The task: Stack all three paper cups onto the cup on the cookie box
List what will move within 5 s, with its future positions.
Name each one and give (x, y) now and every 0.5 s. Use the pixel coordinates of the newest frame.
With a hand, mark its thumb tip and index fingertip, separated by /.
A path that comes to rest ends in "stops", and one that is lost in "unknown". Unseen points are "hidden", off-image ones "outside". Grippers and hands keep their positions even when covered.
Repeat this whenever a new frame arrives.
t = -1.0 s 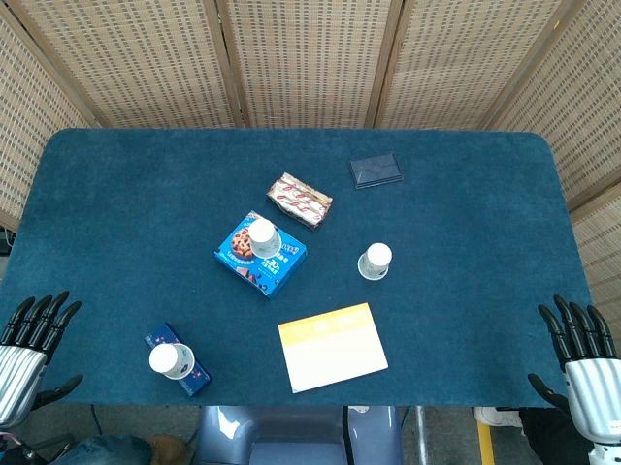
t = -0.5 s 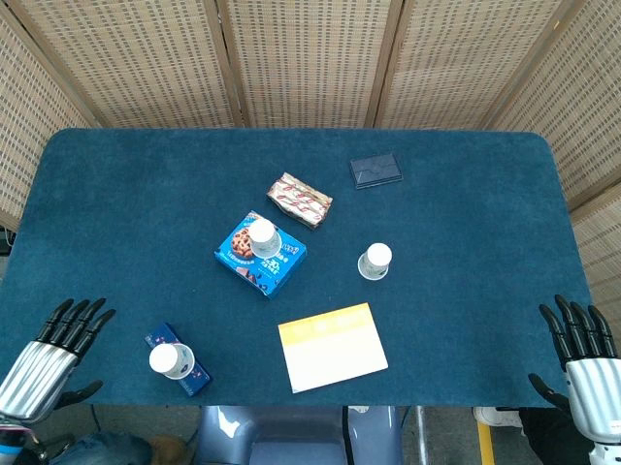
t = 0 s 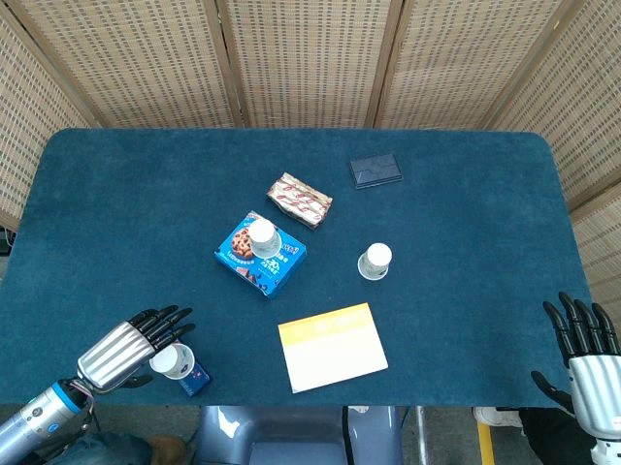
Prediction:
white paper cup: (172, 360) (172, 361) (184, 318) (213, 259) (250, 223) (257, 225) stops
left robot hand: (152, 378)/(194, 325) (156, 377)/(180, 347) (167, 334)/(187, 302) (199, 275)/(215, 241) (240, 236)/(254, 204) (246, 235)/(263, 200) (245, 235)/(271, 172) (182, 244)/(187, 171) (115, 281)/(102, 208) (90, 301)/(72, 229) (89, 299)/(71, 228)
right robot hand: (533, 372)/(544, 302) (534, 372)/(545, 303) (534, 368)/(547, 298) (539, 361)/(553, 290) (545, 355)/(563, 284) (548, 354)/(567, 283) (547, 355)/(564, 285) (520, 336)/(524, 266) (454, 313)/(438, 255) (400, 289)/(377, 244) (382, 274)/(366, 241)

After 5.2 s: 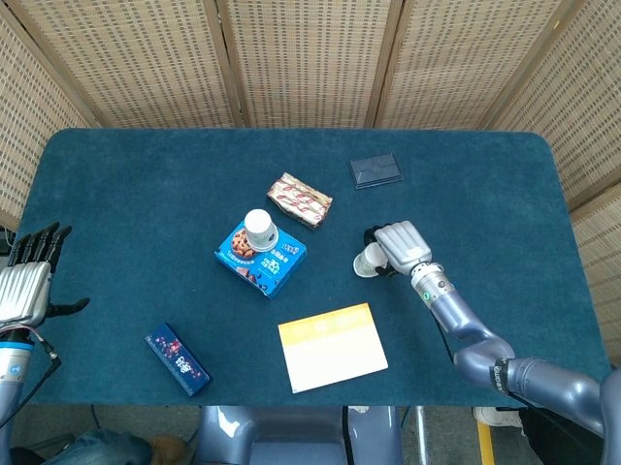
white paper cup: (371, 260) (324, 217) (282, 205) (265, 213) (262, 220) (263, 225) stops
right robot hand: (377, 270)/(366, 243) (332, 229)/(319, 198) (290, 216)/(276, 185) (274, 223)/(258, 193) (273, 230)/(249, 184) (288, 235)/(257, 164) (318, 243)/(292, 183) (308, 245)/(284, 197) (279, 233)/(254, 183) (330, 226)/(302, 166) (420, 257)/(403, 191)

